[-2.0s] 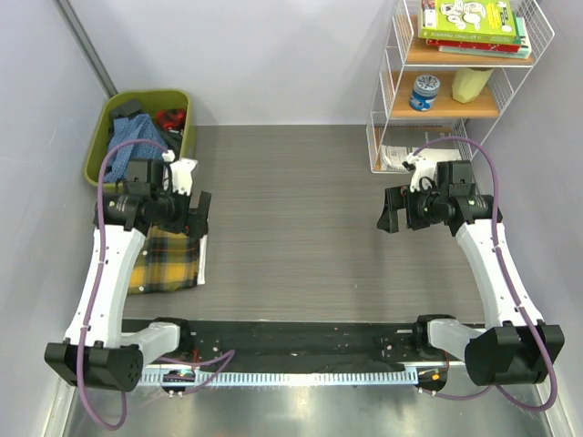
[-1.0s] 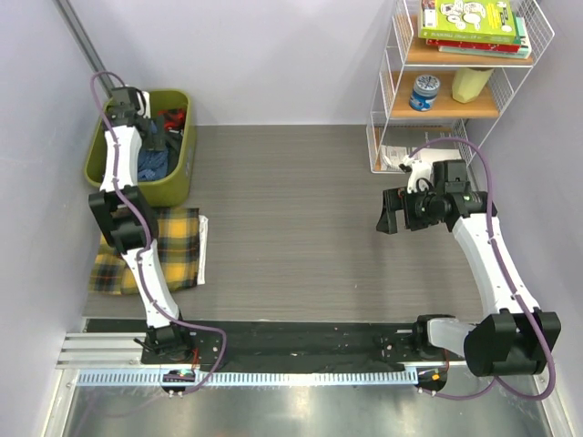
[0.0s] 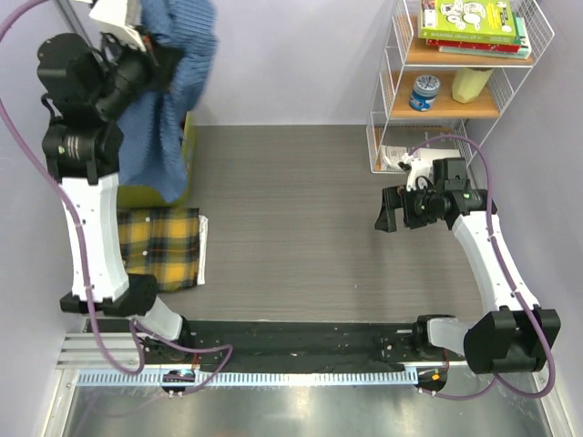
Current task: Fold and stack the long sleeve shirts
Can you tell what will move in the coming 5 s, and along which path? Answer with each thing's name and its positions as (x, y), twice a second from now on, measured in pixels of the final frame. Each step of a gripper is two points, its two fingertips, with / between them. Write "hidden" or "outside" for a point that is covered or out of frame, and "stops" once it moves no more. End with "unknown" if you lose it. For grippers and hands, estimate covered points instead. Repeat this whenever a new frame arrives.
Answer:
blue checked long sleeve shirt: (162, 96) (287, 208) (292, 249) (292, 249) (289, 242) (278, 220) (287, 261) (284, 257) (281, 249) (304, 236) (308, 248)
robot's left gripper: (177, 48)/(179, 48) (246, 136)/(270, 149) (226, 228)/(248, 242) (215, 226)/(238, 239) (227, 190)/(227, 190) (280, 142)/(280, 142) (279, 203)/(279, 203) (216, 216)/(216, 216) (228, 158)/(228, 158) (271, 136)/(271, 136) (272, 174)/(272, 176)
robot's right gripper: (377, 226)/(403, 220) (383, 217)/(410, 212) (360, 230)/(383, 222) (329, 250)/(346, 241) (333, 239)/(343, 236) (361, 186)/(384, 169) (348, 194)/(365, 165) (315, 250)/(323, 236) (329, 264)/(329, 264) (326, 264)/(331, 258) (342, 203)/(358, 188)

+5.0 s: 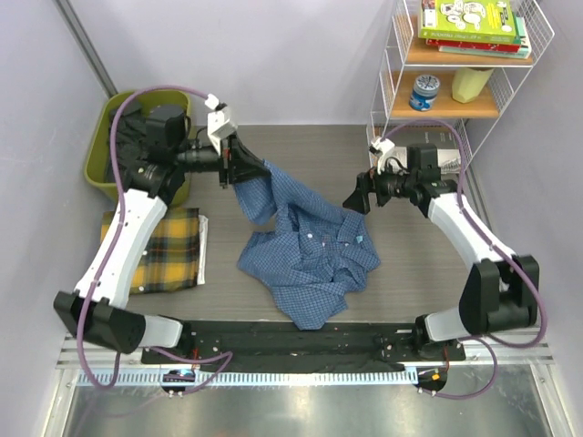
blue checked long sleeve shirt: (308, 248) (308, 261) (308, 261) (308, 261) (308, 261) (306, 252) (321, 245) (335, 231) (342, 167) (337, 150) (332, 217)
robot's left gripper: (272, 171)/(272, 172) (272, 194)/(273, 199) (231, 212)/(242, 217) (221, 217)/(232, 221) (221, 219)/(233, 225) (223, 225)/(233, 229) (242, 235)/(252, 245) (259, 250)/(260, 253) (238, 126)/(238, 126) (231, 242)/(237, 257) (257, 183)/(269, 196)
robot's right gripper: (343, 204)/(360, 190) (311, 227)/(316, 202) (297, 219)/(304, 198) (292, 232)/(292, 215) (291, 224)/(295, 206) (293, 212)/(293, 212) (333, 158)/(333, 158) (359, 134)/(359, 134) (430, 48)/(430, 48) (436, 135)/(436, 135) (412, 230)/(412, 230)

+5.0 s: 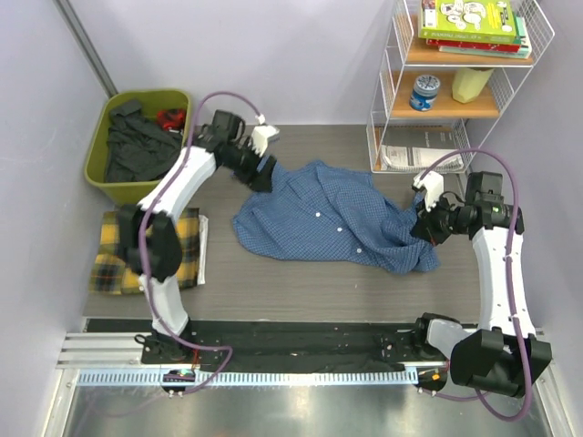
blue checked long sleeve shirt: (332, 219) (332, 219) (332, 219) (332, 219) (334, 219) (336, 237) (327, 250) (325, 253) (325, 253) (323, 253) (321, 258)
robot's left gripper: (260, 179)/(273, 191) (297, 172)/(314, 179) (305, 162)/(326, 168) (324, 175)/(330, 176) (320, 162)/(320, 162) (228, 289)/(227, 295) (239, 245)/(244, 255) (244, 242)/(252, 252) (241, 247)/(249, 258) (236, 239)/(246, 247) (231, 230)/(243, 236)
robot's right gripper: (412, 232)/(412, 232) (414, 242)/(415, 242) (414, 245)/(414, 244) (414, 246)/(414, 246) (421, 229)/(421, 228) (432, 288)/(438, 256) (408, 226)/(421, 215) (418, 219)/(442, 219) (423, 214)/(432, 216) (384, 205)/(384, 205) (348, 248)/(356, 230)

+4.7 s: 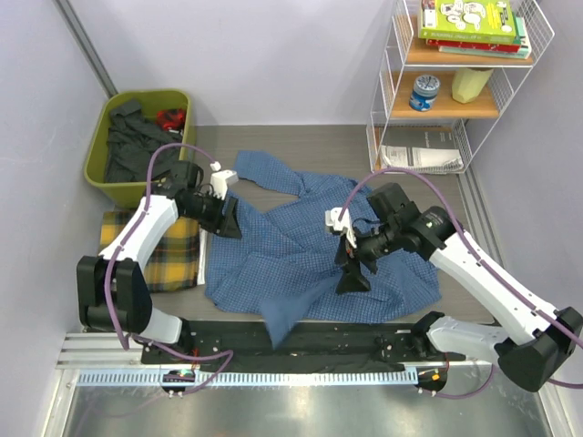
blue checked long sleeve shirt: (321, 257) (322, 259) (327, 262) (334, 266) (334, 266) (334, 264) (332, 266) stops
robot's left gripper: (231, 231)/(243, 236) (238, 233)/(250, 241) (245, 224)/(254, 230) (253, 229)/(264, 240) (233, 206)/(249, 215) (242, 227)/(243, 227) (203, 263)/(210, 266) (220, 212)/(232, 219) (275, 168)/(292, 176) (279, 166)/(296, 173) (304, 181)/(304, 182)
robot's right gripper: (336, 289)/(335, 262) (365, 236)/(372, 229) (394, 270)/(398, 263) (387, 237)/(396, 227) (397, 209)/(410, 205) (405, 210)/(405, 210) (418, 238)/(420, 237) (414, 211)/(425, 211) (398, 228)/(401, 229) (382, 240)/(384, 239) (375, 253)/(384, 241)

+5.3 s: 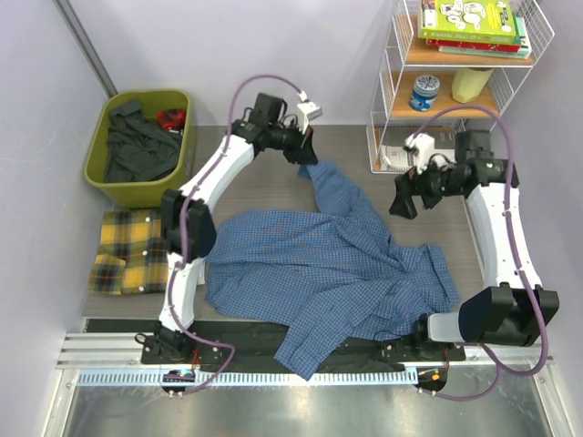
blue checked long sleeve shirt: (331, 268) (330, 271) (329, 280) (329, 276) (330, 269) stops
robot's left gripper: (320, 162)/(320, 162) (315, 206)/(315, 206) (298, 226)/(298, 226) (277, 171)/(290, 206) (300, 158)/(322, 187) (328, 166)/(329, 167) (319, 170)/(319, 170) (321, 180)/(321, 181) (320, 174)/(320, 175) (317, 174)/(317, 176) (309, 227)/(308, 244)
robot's right gripper: (389, 212)/(408, 194) (369, 204)/(382, 179) (324, 258)/(327, 222) (317, 202)/(317, 202) (319, 151)/(319, 151) (313, 153)/(319, 150) (365, 183)/(400, 159) (376, 212)/(393, 197) (372, 213)/(383, 198) (379, 199)/(379, 199) (401, 170)/(401, 170)

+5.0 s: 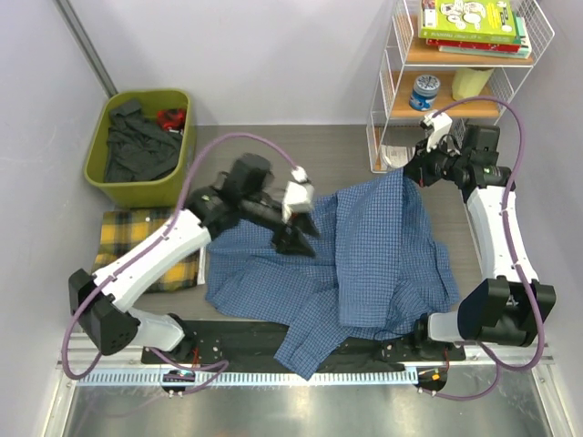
blue checked long sleeve shirt: (334, 267) (334, 267) (333, 268) (331, 267) (331, 267) (330, 271) (328, 277) (327, 283) stops
robot's left gripper: (319, 238)/(316, 254) (241, 195)/(247, 204) (246, 214)/(247, 218) (228, 197)/(231, 200) (216, 167)/(234, 187) (245, 192)/(249, 212) (267, 206)/(266, 219) (233, 234)/(234, 237) (226, 261)/(233, 281) (226, 243)/(233, 271) (232, 257)/(231, 273)
robot's right gripper: (401, 170)/(401, 170) (401, 178)/(401, 178) (400, 189)/(400, 189) (401, 190)/(401, 190) (401, 193)/(401, 193) (399, 217)/(399, 217) (403, 240)/(403, 240) (409, 236)/(409, 236) (419, 231)/(419, 231) stops

